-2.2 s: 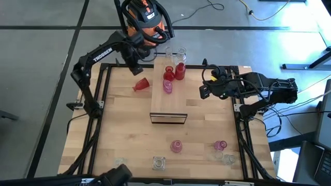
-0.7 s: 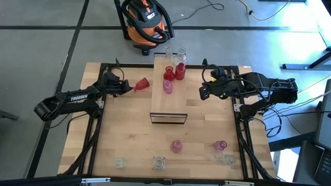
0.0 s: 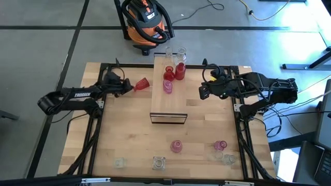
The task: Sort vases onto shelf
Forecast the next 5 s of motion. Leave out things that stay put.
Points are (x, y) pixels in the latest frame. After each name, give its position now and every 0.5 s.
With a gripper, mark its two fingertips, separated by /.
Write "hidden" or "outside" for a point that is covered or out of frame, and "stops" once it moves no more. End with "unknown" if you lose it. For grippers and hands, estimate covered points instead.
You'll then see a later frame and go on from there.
red square glass vase: (142, 84) (142, 84) (142, 84) (141, 85) (140, 86) (138, 89) (135, 92) stops
robot's left gripper: (133, 89)/(134, 87) (134, 88)/(136, 87) (137, 85)/(138, 84) (140, 83)/(140, 83) (130, 79)/(130, 79) (127, 88)/(127, 88) (132, 88)/(132, 89) (132, 89)/(133, 92) (129, 85)/(131, 88) (126, 89)/(128, 91) (128, 92)/(130, 94)

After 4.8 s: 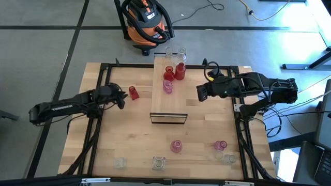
red square glass vase: (134, 93) (134, 93) (135, 90) (136, 89) (136, 89) (137, 87) (142, 84) (149, 81) (156, 77) (158, 76) (159, 75)
robot's left gripper: (126, 93)/(128, 95) (130, 91)/(132, 93) (132, 87)/(134, 90) (133, 85)/(137, 89) (135, 84)/(139, 89) (136, 84)/(139, 86) (141, 74)/(144, 77) (147, 67)/(149, 71) (159, 71)/(160, 74) stops

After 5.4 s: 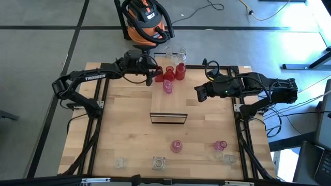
robot's left gripper: (161, 70)/(162, 74) (161, 69)/(162, 73) (160, 68)/(161, 74) (160, 68)/(162, 75) (161, 65)/(163, 73) (161, 62)/(163, 69) (154, 52)/(157, 61) (145, 48)/(148, 55) (143, 84)/(141, 89) (129, 140)/(129, 145) (112, 158)/(118, 163)
robot's right gripper: (195, 88)/(195, 88) (195, 89)/(195, 89) (195, 89)/(195, 89) (195, 89)/(195, 89) (195, 90)/(195, 90) (194, 90)/(194, 90) (194, 90)/(194, 90) (195, 86)/(195, 86) (197, 79)/(197, 79) stops

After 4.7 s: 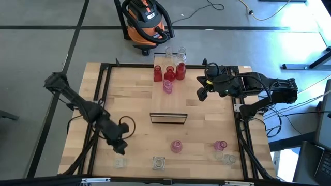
robot's left gripper: (121, 149)/(124, 154) (112, 162)/(119, 166) (117, 163)/(123, 166) (120, 157)/(127, 160) (127, 143)/(133, 146) (131, 127)/(136, 131) (134, 124)/(139, 128) (136, 120)/(141, 124) (136, 120)/(141, 123) (135, 120)/(140, 124) (136, 120)/(138, 122)
robot's right gripper: (197, 78)/(197, 78) (196, 82)/(196, 82) (195, 83)/(195, 83) (195, 83)/(195, 83) (195, 83)/(195, 83) (195, 85)/(195, 85) stops

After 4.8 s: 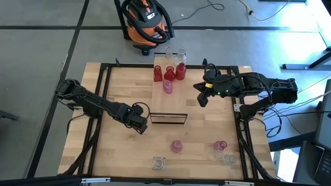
small clear square vase: hidden (140, 119) (140, 119) (140, 119) (140, 119) (140, 119) (140, 119) (137, 109) (133, 82) (141, 63) (153, 56)
robot's left gripper: (135, 120)/(139, 123) (137, 121)/(137, 121) (137, 123)/(137, 124) (137, 112)/(143, 119) (137, 113)/(144, 121) (140, 114)/(145, 121) (141, 115)/(143, 118) (137, 105)/(140, 107) (134, 76)/(137, 79) (140, 59)/(142, 62) (155, 52)/(157, 55)
robot's right gripper: (194, 86)/(194, 86) (194, 86)/(194, 86) (194, 86)/(194, 86) (195, 87)/(195, 87) (196, 85)/(196, 85) (196, 86)/(196, 86) (196, 87)/(196, 87) (196, 87)/(196, 87) (193, 80)/(193, 80) (192, 77)/(192, 77) (189, 78)/(189, 78)

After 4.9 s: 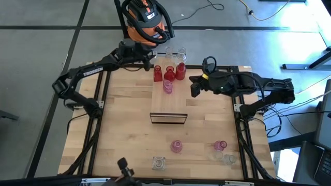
small clear square vase: (153, 56) (156, 57) (158, 58) stops
robot's left gripper: (153, 52)/(155, 55) (158, 55)/(159, 58) (160, 57)/(162, 61) (160, 55)/(162, 58) (162, 53)/(164, 57) (154, 48)/(156, 52) (138, 105)/(137, 108) (134, 128)/(133, 131) (133, 131)/(132, 134) (133, 130)/(133, 133) (135, 128)/(134, 131)
robot's right gripper: (190, 78)/(190, 78) (188, 79)/(188, 79) (188, 79)/(188, 79) (188, 81)/(188, 81) (188, 81)/(188, 81) (193, 87)/(193, 87) (202, 108)/(202, 108) (211, 133)/(212, 131) (222, 140)/(227, 137) (223, 144)/(227, 142) (219, 141)/(220, 140)

